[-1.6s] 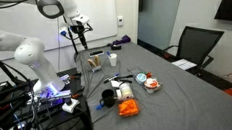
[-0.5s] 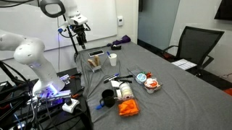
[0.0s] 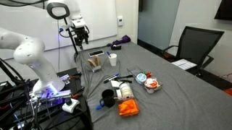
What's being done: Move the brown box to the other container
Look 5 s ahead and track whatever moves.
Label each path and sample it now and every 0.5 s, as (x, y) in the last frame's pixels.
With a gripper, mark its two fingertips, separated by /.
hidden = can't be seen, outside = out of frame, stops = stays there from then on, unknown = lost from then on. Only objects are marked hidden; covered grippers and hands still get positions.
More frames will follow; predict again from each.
gripper: (83, 49)/(87, 44) (86, 51)/(92, 47) (88, 55)/(94, 50) (88, 57)/(94, 53) (89, 56)/(94, 52) (90, 57)/(95, 52) (89, 59)/(94, 55) (89, 62)/(93, 58) (88, 64)/(93, 60) (91, 64)/(94, 60) (91, 65)/(94, 61)

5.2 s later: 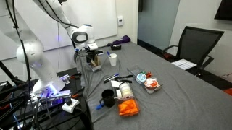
brown box: (92, 64) (93, 64) (93, 64) (91, 62) (88, 58) (87, 54) (90, 52) (94, 49) (100, 49) (105, 48) (109, 47)
gripper: (90, 65)/(93, 61) (91, 65)/(93, 62) (92, 63)/(93, 61) (91, 61)/(91, 59) (87, 56)/(88, 54) (84, 51)/(85, 49) (86, 49)/(88, 47) (92, 48)/(94, 46) (99, 49)/(101, 47) (104, 46)/(107, 45) (109, 45)/(112, 44)

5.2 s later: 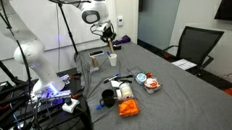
brown box: (111, 46) (112, 46) (118, 48) (125, 51) (129, 53) (133, 56) (137, 59) (137, 62) (136, 64) (137, 65) (138, 66)
gripper: (109, 45)/(112, 44) (109, 45)/(112, 44) (116, 46)/(119, 45) (124, 49)/(127, 49) (127, 51)/(130, 51) (131, 54)/(134, 53) (135, 57)/(138, 57) (136, 60)/(138, 60) (133, 62)/(136, 62) (135, 62)/(137, 62) (135, 64)/(138, 63)

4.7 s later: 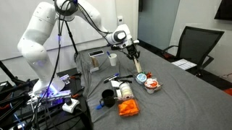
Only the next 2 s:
gripper: (135, 63)/(138, 62) (135, 64)/(138, 63) (133, 63)/(140, 61) (132, 63)/(140, 61) (131, 60)/(139, 58)

